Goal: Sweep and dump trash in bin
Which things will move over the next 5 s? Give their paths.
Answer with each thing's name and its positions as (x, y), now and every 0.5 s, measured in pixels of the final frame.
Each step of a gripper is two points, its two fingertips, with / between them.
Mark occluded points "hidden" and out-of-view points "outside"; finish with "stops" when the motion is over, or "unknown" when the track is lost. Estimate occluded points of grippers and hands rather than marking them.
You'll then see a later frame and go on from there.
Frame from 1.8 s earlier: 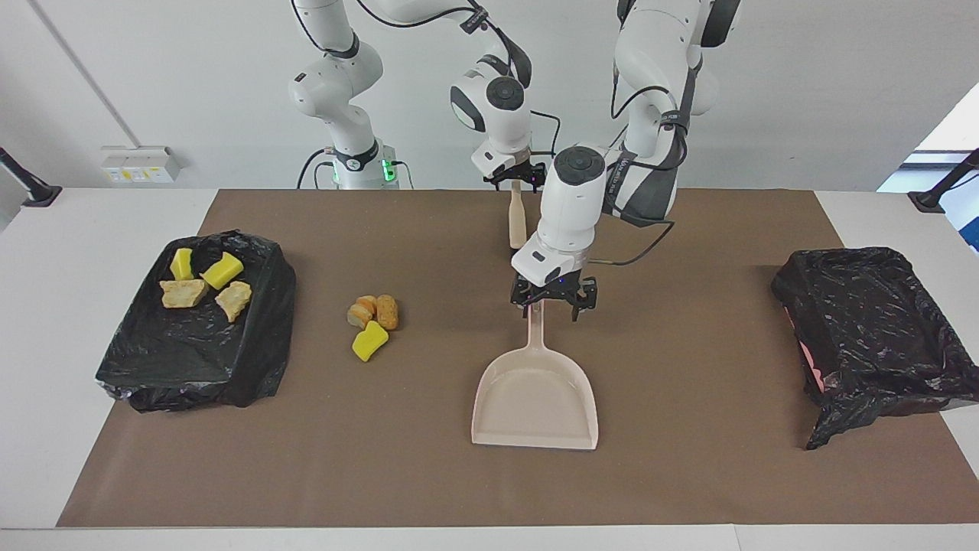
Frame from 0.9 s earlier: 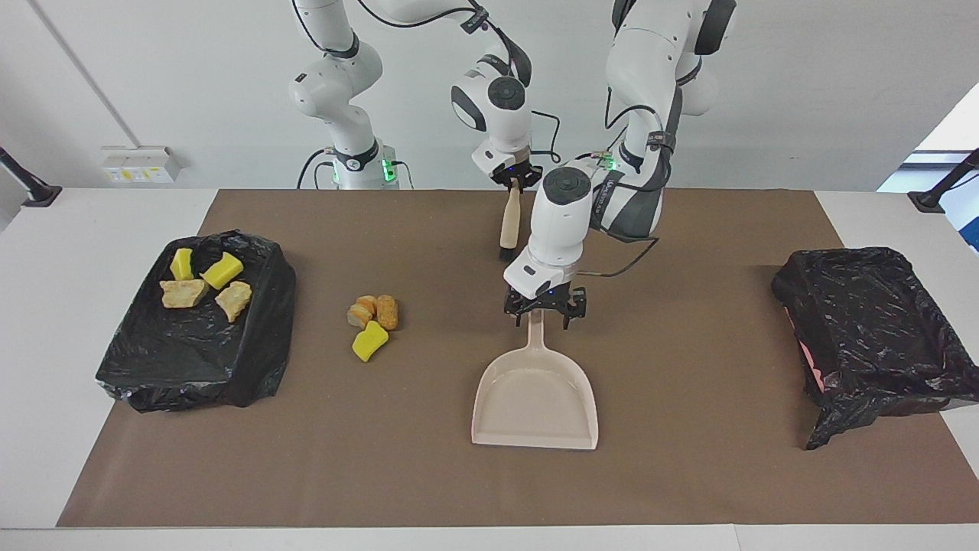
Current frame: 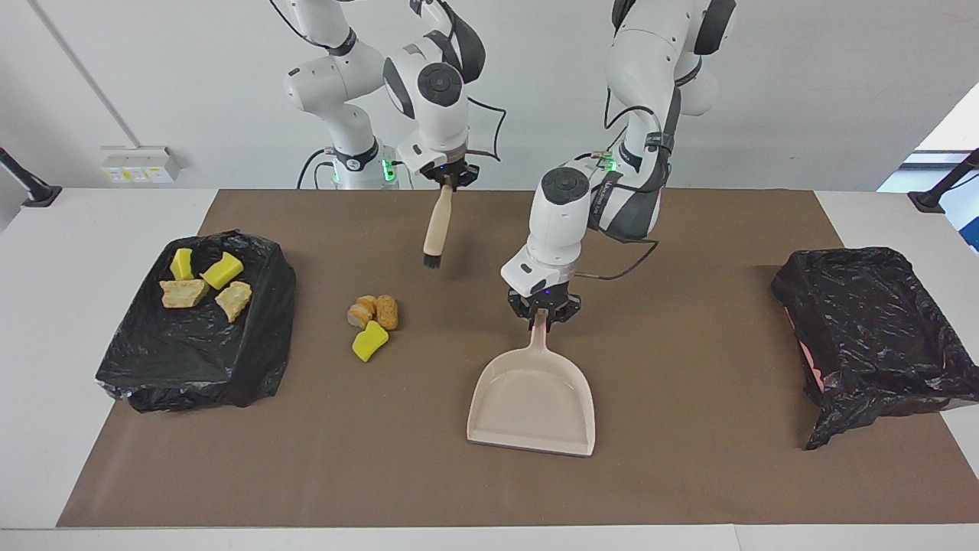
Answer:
beige dustpan: (532, 393) (521, 361) (511, 335) (512, 323) (508, 317) (506, 314) (510, 312) (528, 314) (572, 314) (660, 311) (768, 312)
beige hand brush with black bristles: (439, 220) (350, 262) (324, 292) (362, 298) (417, 287) (459, 278) (463, 261) (463, 233) (477, 211) stops
yellow sponge piece: (370, 341) (370, 341) (370, 341) (381, 341) (440, 329) (475, 322) (487, 318) (502, 319) (546, 319) (635, 316) (746, 318)
golden brown bread piece: (387, 312) (387, 312) (387, 312) (398, 309) (450, 298) (505, 301) (531, 307) (549, 313) (595, 313) (685, 308) (791, 305)
pale bread chunk with tan crust: (361, 311) (361, 311) (361, 311) (378, 305) (432, 295) (479, 291) (500, 290) (518, 293) (560, 291) (641, 286) (742, 285)
robot's left gripper: (532, 328)/(546, 329) (553, 300)/(566, 306) (562, 290)/(570, 300) (566, 286)/(572, 297) (561, 283)/(567, 294) (562, 283)/(567, 293) (567, 285)/(571, 295) (581, 293)/(584, 303) (632, 294)/(636, 306) (723, 283)/(731, 295) (833, 275)/(846, 286)
robot's right gripper: (445, 187)/(456, 189) (354, 223)/(365, 225) (318, 254)/(330, 254) (353, 264)/(364, 264) (417, 259)/(427, 259) (463, 248)/(473, 247) (473, 228)/(484, 227) (446, 198)/(458, 199) (474, 175)/(485, 175) (489, 180)/(499, 180) (479, 184)/(489, 184)

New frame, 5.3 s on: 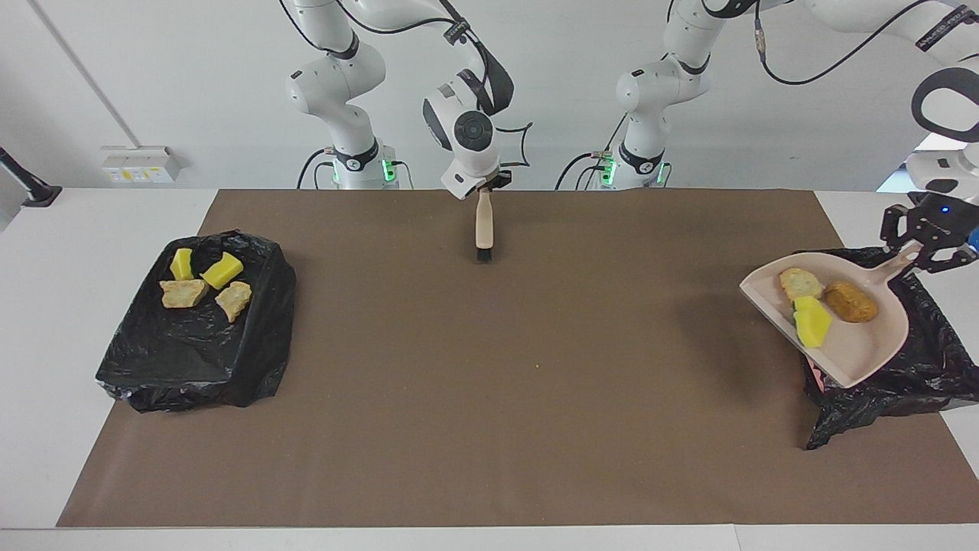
beige dustpan: (831, 312) (909, 300) (940, 290) (956, 282) (966, 274) (938, 279) (829, 309) (713, 333) (611, 351) (544, 366) (515, 379)
yellow sponge piece: (812, 320) (879, 313) (887, 314) (873, 317) stops
golden brown bread piece: (852, 302) (929, 288) (938, 291) (907, 320) (915, 332) stops
pale bread chunk with tan crust: (800, 285) (867, 277) (886, 271) (877, 273) (844, 282) stops
robot's left gripper: (890, 264)/(906, 275) outside outside outside outside outside (909, 262)/(922, 275) (767, 278)/(781, 289) (646, 276)/(660, 284) (553, 296)/(568, 300) (523, 303)/(539, 305)
robot's right gripper: (480, 189)/(490, 189) (479, 194)/(489, 193) (475, 194)/(492, 194) (470, 198)/(504, 196) (447, 226)/(485, 228) (379, 249)/(419, 256) (313, 249)/(358, 258) (281, 200)/(331, 210) (212, 162)/(265, 171) (196, 145)/(247, 154) (194, 148)/(245, 156)

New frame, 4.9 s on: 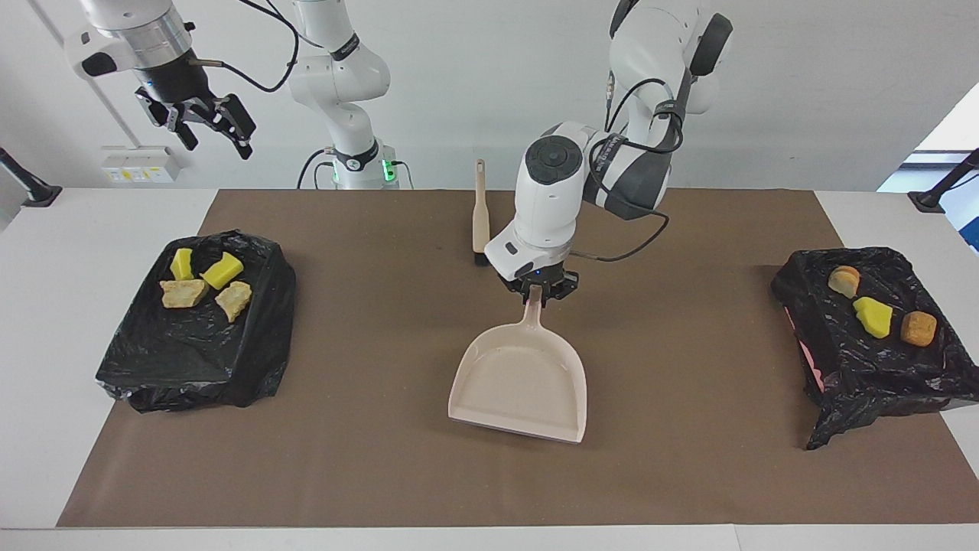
beige dustpan: (520, 376) (496, 386) (488, 386) stops
robot's left gripper: (527, 301)/(543, 304) (497, 317)/(512, 318) (486, 320)/(500, 320) (478, 321)/(505, 322) (526, 310)/(573, 309) (643, 252)/(697, 254) (695, 186)/(751, 189) (719, 178)/(775, 180) (731, 178)/(786, 179) (756, 174)/(812, 175) (753, 173)/(809, 175)
robot's right gripper: (195, 147)/(246, 155) (199, 148)/(251, 156) (204, 153)/(256, 160) (206, 159)/(258, 167) stops

